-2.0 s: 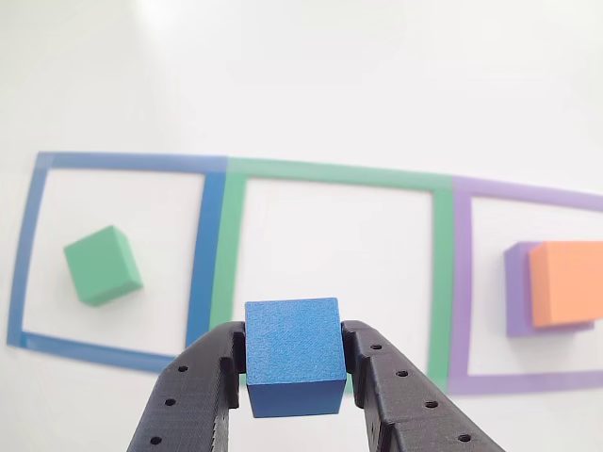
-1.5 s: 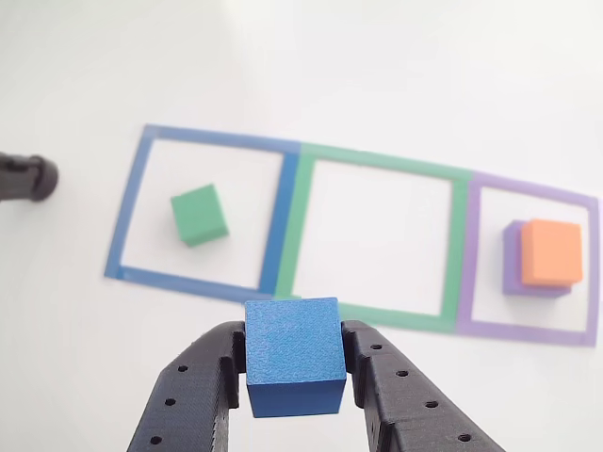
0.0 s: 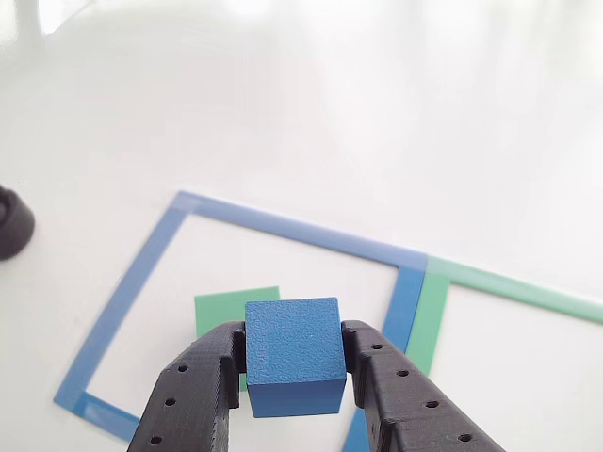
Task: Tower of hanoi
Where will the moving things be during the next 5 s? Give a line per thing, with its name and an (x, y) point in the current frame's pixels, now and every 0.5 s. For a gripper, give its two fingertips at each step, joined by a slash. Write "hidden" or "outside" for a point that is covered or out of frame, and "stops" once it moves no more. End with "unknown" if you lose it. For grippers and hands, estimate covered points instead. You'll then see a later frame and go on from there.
small blue cube: (295, 356) (295, 356) (295, 356) (295, 356) (293, 362) (291, 373) (288, 383) (258, 450) (215, 392) (174, 253) (77, 321)
orange block: hidden hidden hidden hidden hidden hidden hidden hidden (601, 450) (504, 268) (386, 248)
black two-finger gripper: (242, 325)/(344, 324) (242, 325)/(344, 324) (242, 325)/(344, 324) (242, 325)/(344, 324) (217, 326)/(344, 324) (176, 327)/(343, 324) (135, 328)/(343, 324) (185, 324)/(343, 324) (298, 328)/(343, 324) (299, 328)/(343, 324) (283, 327)/(343, 324)

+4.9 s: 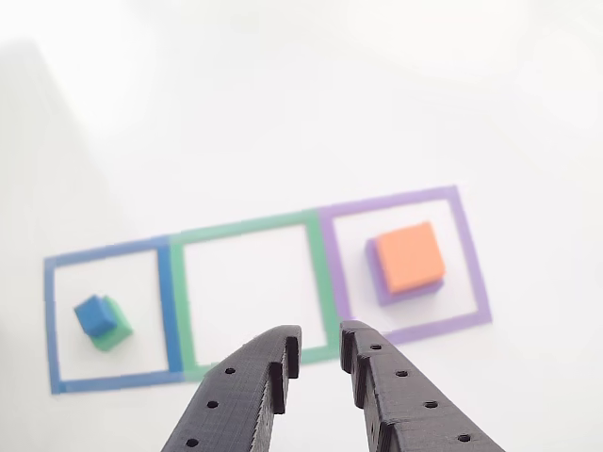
small blue cube: (96, 315) (0, 343) hidden hidden hidden hidden hidden hidden hidden hidden hidden
orange block: (410, 258) (290, 207) (258, 283) (216, 292) (174, 300) (159, 313) (186, 332) (212, 352) (229, 353) (239, 351) (242, 350)
black two-finger gripper: (299, 328)/(343, 324) (220, 323)/(343, 324) (28, 348)/(343, 324) (17, 361)/(343, 324) (7, 374)/(343, 324) (0, 381)/(343, 324) (0, 381)/(343, 324) (0, 381)/(343, 324) (0, 379)/(343, 324) (22, 363)/(343, 324) (87, 336)/(343, 324)

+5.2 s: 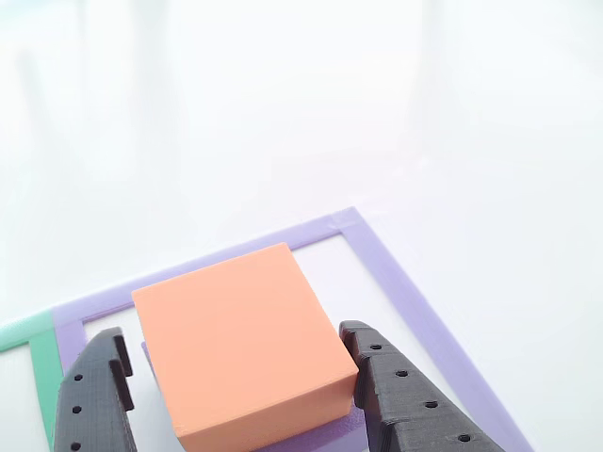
small blue cube: hidden hidden hidden hidden (96, 229) (116, 201) (49, 230) (0, 252) hidden hidden hidden
orange block: (245, 348) (257, 339) stops
black two-finger gripper: (119, 330)/(343, 324) (164, 325)/(346, 324) stops

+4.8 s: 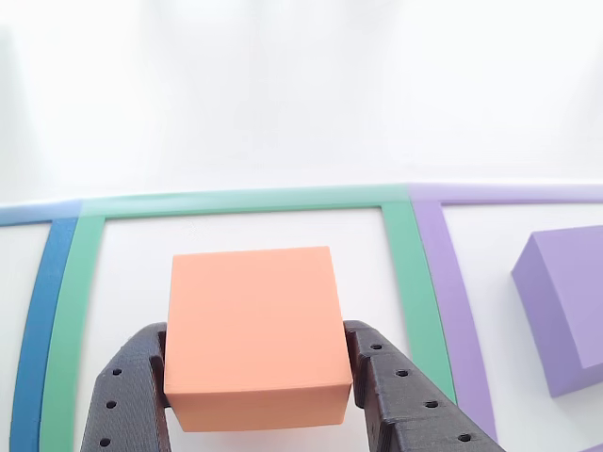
small blue cube: hidden hidden hidden hidden hidden (126, 210) (200, 171) (192, 225) (163, 311) (184, 350) (186, 361)
orange block: (257, 339) (257, 339) (257, 341) (262, 398) (293, 366) (338, 223) (387, 204) (408, 280) (447, 380) (486, 428) (521, 446)
black two-finger gripper: (164, 325)/(346, 324) (164, 325)/(346, 324) (146, 327)/(345, 324) (144, 327)/(343, 324) (234, 326)/(343, 324) (299, 328)/(343, 324) (267, 329)/(343, 324) (108, 335)/(343, 324) (45, 343)/(343, 324) (26, 348)/(343, 324) (23, 349)/(343, 324)

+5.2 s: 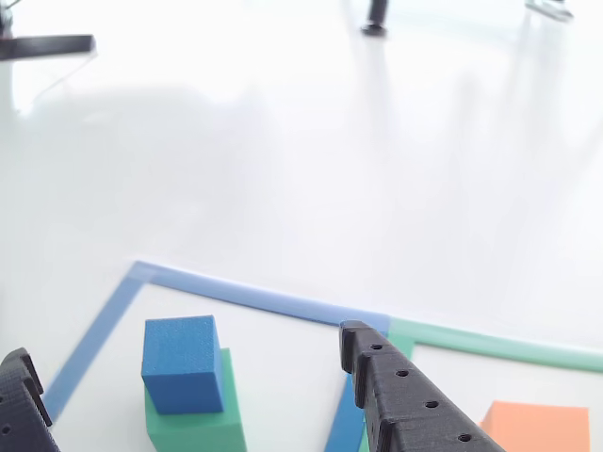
small blue cube: (183, 364) (197, 376) (217, 372) (241, 358) (265, 344) (275, 346) (286, 348) (294, 350) stops
orange block: (535, 450) (581, 450) (600, 450) (601, 450) (601, 450) (601, 450) (601, 450) (601, 450) hidden hidden (337, 347)
black two-finger gripper: (23, 349)/(343, 324) (23, 349)/(343, 324) (30, 347)/(343, 324) (42, 344)/(343, 324) (55, 341)/(343, 324) (121, 335)/(344, 324) (188, 329)/(346, 324) (241, 325)/(347, 324) stops

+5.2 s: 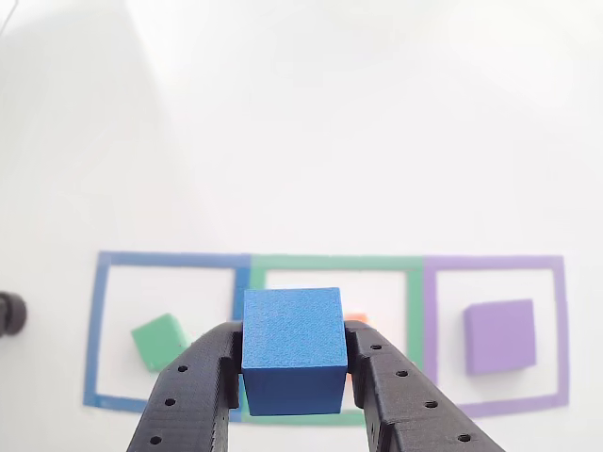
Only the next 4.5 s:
small blue cube: (294, 350) (294, 350) (294, 350) (294, 350) (294, 350) (294, 350) (295, 350) (299, 357) (320, 389) (340, 422)
orange block: (337, 347) (185, 339) (95, 391) hidden hidden hidden hidden hidden hidden (71, 450)
black two-finger gripper: (241, 325)/(347, 324) (241, 325)/(347, 324) (241, 325)/(347, 324) (241, 325)/(347, 324) (241, 325)/(347, 324) (241, 325)/(347, 324) (241, 325)/(347, 324) (243, 325)/(346, 324) (252, 325)/(345, 324) (261, 325)/(343, 324)

